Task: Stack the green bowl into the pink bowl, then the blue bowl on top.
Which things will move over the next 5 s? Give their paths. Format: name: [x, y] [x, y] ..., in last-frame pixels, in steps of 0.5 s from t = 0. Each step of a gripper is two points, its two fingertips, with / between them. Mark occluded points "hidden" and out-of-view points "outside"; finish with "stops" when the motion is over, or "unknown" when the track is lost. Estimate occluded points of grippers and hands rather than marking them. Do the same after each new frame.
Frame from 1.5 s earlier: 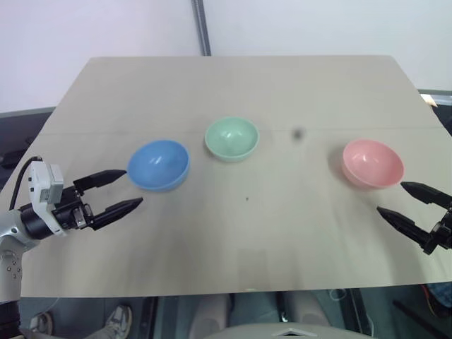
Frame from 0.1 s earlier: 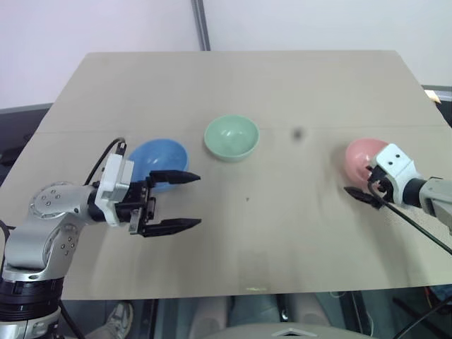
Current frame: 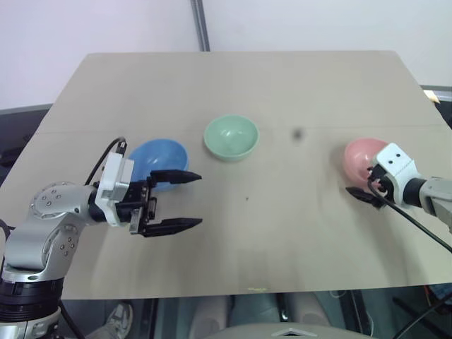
pink bowl: [372, 164] [335, 180] [299, 196] [265, 187] [257, 182] [252, 190] [251, 192] [247, 193] [250, 192] stops
left gripper: [202, 177]/[203, 220] [188, 178]/[193, 217] [174, 179]/[184, 214] [159, 184]/[169, 220] [161, 184]/[170, 219] [162, 181]/[171, 216] [166, 176]/[177, 211] [170, 174]/[184, 206] [164, 140]/[186, 169] [207, 120]/[211, 151] [224, 123]/[217, 154]
right gripper: [367, 169]/[345, 188] [329, 195]/[318, 207] [290, 220]/[291, 227] [259, 213]/[260, 220] [254, 201]/[250, 214] [248, 202]/[249, 235] [248, 152]/[241, 185] [260, 117]/[253, 145] [292, 139]/[284, 169] [333, 173]/[316, 200] [340, 170]/[318, 197]

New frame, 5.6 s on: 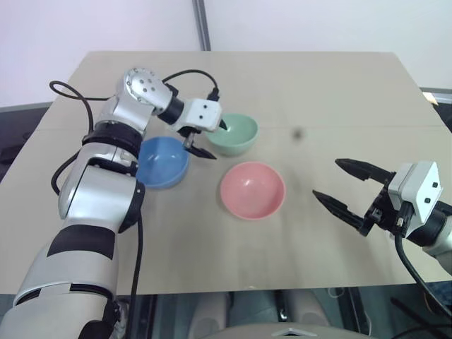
green bowl: [232, 135] [233, 136] [233, 133] [248, 114] [255, 144] [259, 169] [252, 179] [247, 186] [252, 186] stops
blue bowl: [158, 162] [158, 162] [158, 162] [158, 162] [158, 162] [157, 162] [153, 164] [151, 165] [158, 162] [158, 157] [173, 140]
left gripper: [227, 130]/[217, 159] [229, 133]/[220, 159] [233, 142]/[230, 156] [240, 136]/[242, 145] [239, 165]/[238, 171] [232, 187]/[229, 193] [200, 181]/[195, 196] [169, 177]/[163, 198] [145, 177]/[143, 194] [154, 175]/[152, 188] [172, 164]/[173, 172]
right gripper: [335, 161]/[312, 190] [332, 156]/[309, 185] [333, 154]/[309, 183] [333, 154]/[309, 182] [335, 154]/[311, 182] [332, 155]/[309, 183] [316, 161]/[297, 193] [298, 164]/[285, 200] [280, 157]/[272, 192] [281, 158]/[274, 193] [287, 160]/[278, 194]

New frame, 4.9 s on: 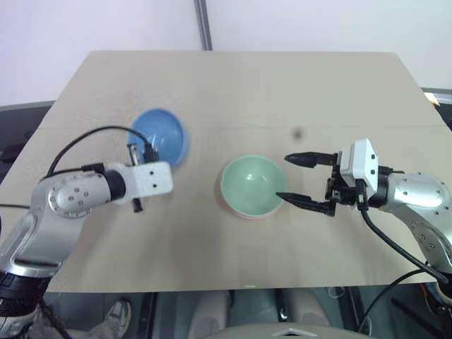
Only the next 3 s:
pink bowl: [252, 190] [252, 190] [252, 190] [252, 190] [254, 178] [246, 184] [253, 184]
green bowl: [252, 186] [254, 186] [253, 186] [252, 185] [257, 170] [248, 179] [256, 182]
blue bowl: [158, 139] [233, 143] [243, 160] [253, 177] [259, 164] [249, 174] [258, 177]
left gripper: [159, 162]/[160, 171] [223, 171]/[225, 179] [237, 178]/[227, 192] [251, 185]/[230, 205] [225, 143]/[224, 168] [187, 165]/[196, 186] [184, 174]/[193, 195]
right gripper: [284, 158]/[275, 193] [301, 166]/[290, 200] [323, 173]/[307, 205] [345, 180]/[323, 210] [337, 180]/[318, 211] [338, 180]/[322, 212] [338, 184]/[323, 215]

